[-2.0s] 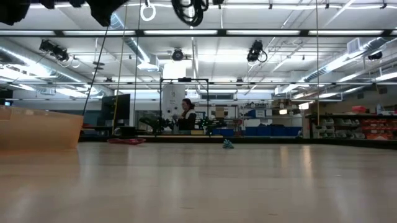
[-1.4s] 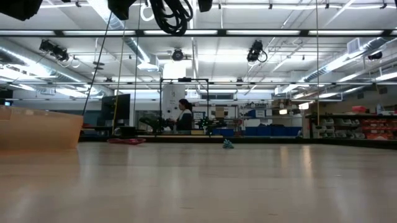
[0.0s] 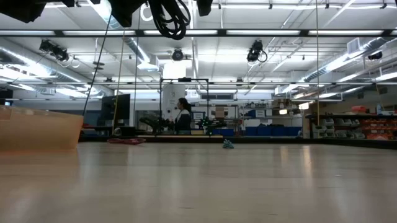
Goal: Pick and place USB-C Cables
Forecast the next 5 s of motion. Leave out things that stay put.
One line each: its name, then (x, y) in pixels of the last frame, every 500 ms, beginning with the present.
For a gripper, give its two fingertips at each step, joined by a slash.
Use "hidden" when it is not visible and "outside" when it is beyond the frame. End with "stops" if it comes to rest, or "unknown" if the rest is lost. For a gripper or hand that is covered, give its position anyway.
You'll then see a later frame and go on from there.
black coiled cable with red strap: (169, 9) (169, 9) (168, 11) (156, 13) (120, 23) (73, 38) (51, 61) (35, 87) (30, 97) (28, 101) hidden
robot's left gripper: outside outside outside outside (126, 20)/(126, 17) (87, 34)/(87, 32) (48, 64)/(48, 62) (48, 89)/(50, 88) (39, 104)/(42, 102) (37, 105)/(46, 100) (46, 104)/(56, 98)
robot's right gripper: outside outside outside (153, 12)/(161, 26) (175, 39)/(183, 47) (210, 22)/(216, 29) (222, 18)/(226, 25) (222, 19)/(224, 24) (225, 17)/(225, 23) outside/(236, 6) outside/(240, 0)

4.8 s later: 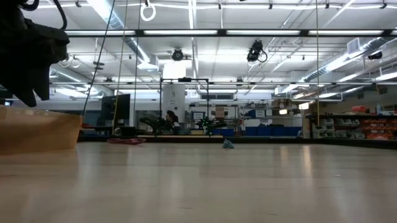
robot's left gripper: (34, 106)/(47, 100) (75, 90)/(80, 86) (85, 91)/(89, 89) (82, 107)/(88, 105) (77, 114)/(84, 113) (69, 124)/(76, 124) (73, 120)/(80, 118) (78, 102)/(85, 101) (81, 104)/(87, 106) (108, 94)/(108, 96) (106, 109)/(105, 109)
robot's right gripper: outside/(240, 0) outside/(240, 0) outside/(240, 1) outside outside outside/(240, 0) outside outside outside outside/(242, 1) (234, 7)/(240, 13)

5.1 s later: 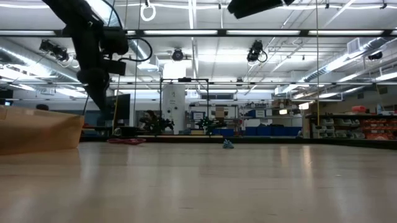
red coiled cable: (127, 141) (127, 141) (127, 141) (127, 141) (127, 141) (124, 141) (122, 141) (117, 141) (119, 141) (119, 141) (122, 135)
robot's left gripper: (106, 111)/(105, 112) (109, 123)/(107, 124) (119, 125)/(115, 128) (131, 124)/(127, 125) (126, 136)/(122, 137) (128, 139)/(123, 139) (130, 141)/(126, 142) (121, 143)/(121, 143) (128, 136)/(125, 136) (127, 142)/(125, 142) (124, 143)/(123, 143)
robot's right gripper: (229, 14)/(236, 18) (212, 35)/(220, 36) stops

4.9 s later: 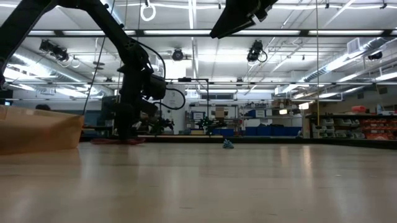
red coiled cable: (117, 141) (140, 111) (163, 81) (179, 39) (181, 9) (164, 4) (165, 3) (171, 5) (175, 5) (173, 3) (169, 2)
robot's left gripper: (124, 143)/(123, 143) (122, 139)/(122, 139) (155, 96)/(155, 96) (183, 31)/(183, 30) outside outside outside outside outside outside outside
robot's right gripper: (212, 37)/(218, 37) (212, 37)/(218, 37) (212, 38)/(218, 38) (216, 28)/(226, 26) outside outside outside outside outside outside outside

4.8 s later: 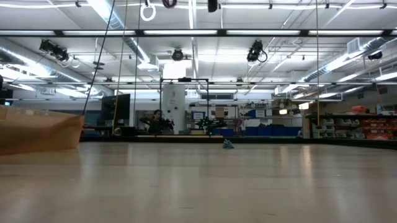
red coiled cable: (169, 2) hidden hidden (83, 15) (52, 33) (34, 47) (33, 45) (33, 47) (34, 48) (35, 48) (41, 50)
robot's right gripper: outside outside outside (78, 11)/(79, 11) (55, 48)/(55, 47) (36, 57)/(36, 56) (38, 51)/(39, 49) (39, 58)/(39, 55) (39, 60)/(40, 50) (45, 60)/(50, 48) (50, 60)/(51, 58)

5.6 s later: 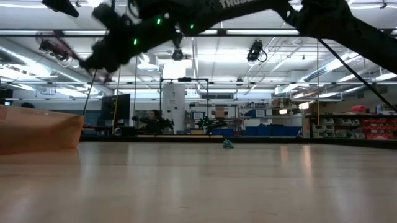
red coiled cable: (73, 57) (97, 33) (119, 5) hidden hidden hidden hidden (126, 2) (114, 6) (95, 17) (77, 30)
robot's left gripper: (78, 17)/(70, 10) (84, 3)/outside outside outside outside outside outside outside outside (98, 24)/(98, 24) (62, 42)/(61, 42)
robot's right gripper: (80, 66)/(81, 65) (104, 38)/(104, 38) (113, 0)/(113, 1) outside outside outside outside outside outside (145, 14)/(147, 13) (195, 22)/(196, 23)

